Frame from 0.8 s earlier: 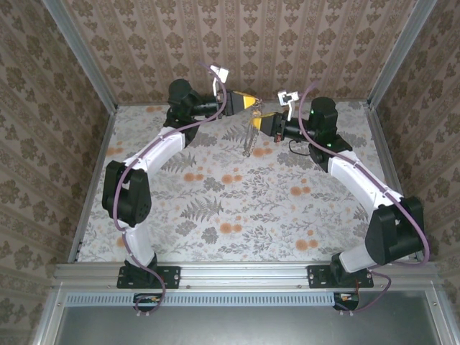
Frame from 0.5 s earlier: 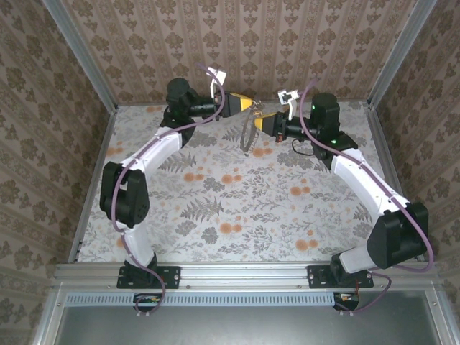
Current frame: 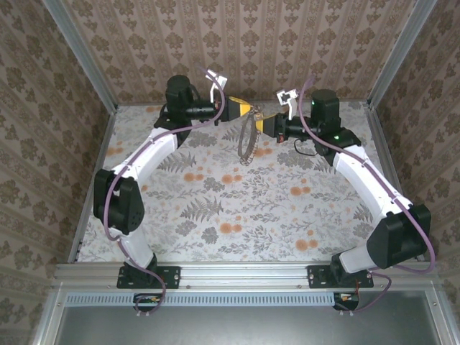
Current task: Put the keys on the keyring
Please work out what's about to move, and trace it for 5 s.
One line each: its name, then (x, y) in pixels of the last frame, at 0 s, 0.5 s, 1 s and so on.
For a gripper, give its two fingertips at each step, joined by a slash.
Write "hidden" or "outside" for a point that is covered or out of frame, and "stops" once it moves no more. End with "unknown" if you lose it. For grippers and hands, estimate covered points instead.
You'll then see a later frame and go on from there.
metal plate with keyrings: (249, 137) (249, 135) (250, 135) (250, 136) (251, 137) (251, 135) (246, 134) (226, 127) (213, 146) (210, 164) (209, 177)
key with yellow tag: (259, 118) (257, 116) (258, 114) (259, 113) (260, 113) (260, 112) (256, 113) (236, 112) (228, 143) (228, 166) (229, 186)
robot's left gripper: (249, 107)/(249, 107) (251, 113)/(251, 113) (251, 113)/(251, 113) (251, 112)/(251, 112) (251, 112)/(251, 112) (251, 111)/(251, 112) (233, 104)/(235, 108) (213, 101)/(217, 104) (207, 102)/(211, 104) (212, 104)/(216, 106) (215, 106)/(220, 108)
robot's right gripper: (258, 123)/(258, 123) (256, 119)/(256, 119) (257, 117)/(258, 117) (261, 119)/(261, 119) (260, 117)/(260, 117) (259, 116)/(259, 116) (255, 117)/(255, 117) (234, 113)/(235, 113) (224, 142)/(224, 142) (227, 168)/(228, 168) (228, 187)/(228, 187)

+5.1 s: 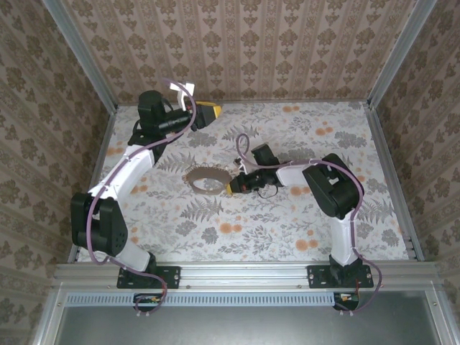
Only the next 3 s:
key with yellow tag: (229, 190) (222, 201) stops
robot's left gripper: (216, 106)/(220, 109) (215, 106)/(221, 109) (194, 108)/(210, 112) (142, 142)/(167, 138) (129, 167)/(154, 163) (138, 161)/(162, 160) (140, 162)/(165, 162)
robot's right gripper: (228, 190)/(228, 190) (229, 197)/(235, 196) (260, 166)/(275, 165) (318, 143)/(343, 150) (321, 155)/(347, 161) (308, 160)/(332, 161) (307, 159)/(331, 159)

